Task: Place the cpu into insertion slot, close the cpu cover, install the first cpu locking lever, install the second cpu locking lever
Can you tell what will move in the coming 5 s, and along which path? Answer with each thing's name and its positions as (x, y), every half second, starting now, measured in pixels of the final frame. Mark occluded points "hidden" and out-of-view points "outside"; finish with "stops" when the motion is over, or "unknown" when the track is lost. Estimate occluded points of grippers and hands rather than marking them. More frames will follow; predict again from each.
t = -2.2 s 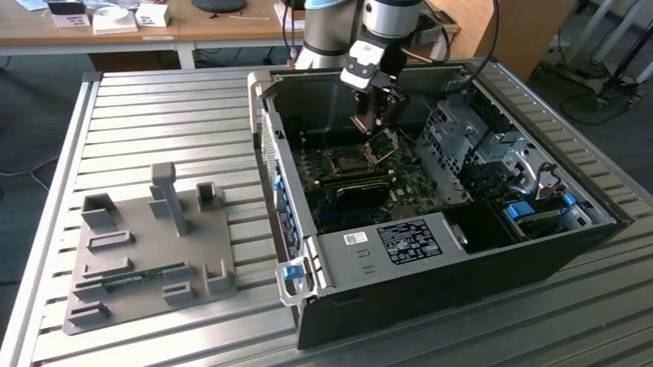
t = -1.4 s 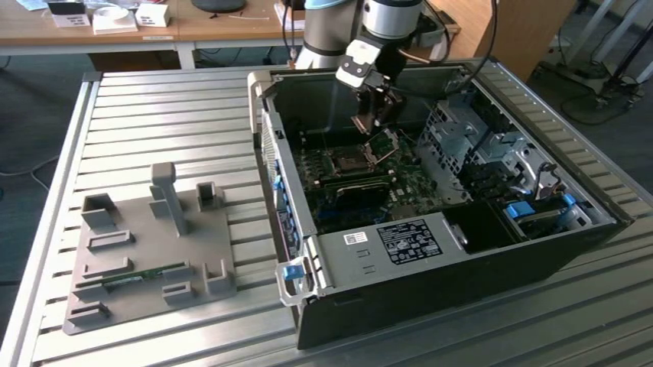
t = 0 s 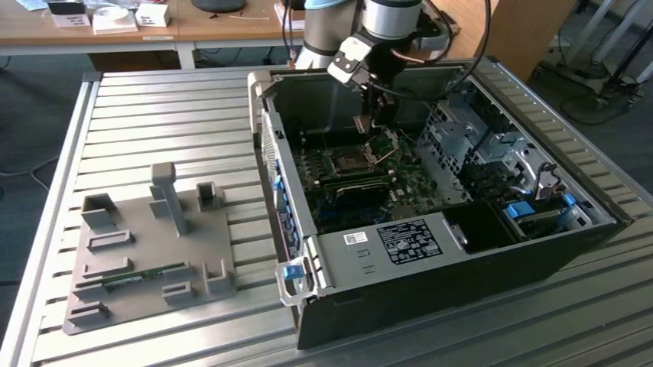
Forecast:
cpu chip: (373, 126) (373, 126) (373, 127) (372, 127) (371, 129) (370, 131) (369, 133) (367, 135) stops

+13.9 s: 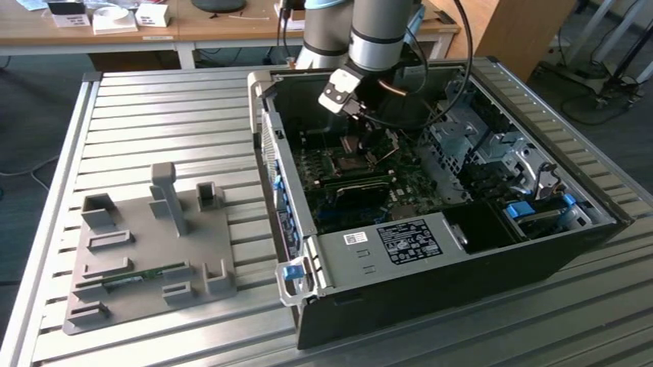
cpu chip: (359, 147) (358, 148) (357, 150) (357, 151) (356, 152) (356, 152) (355, 153) (354, 155) stops

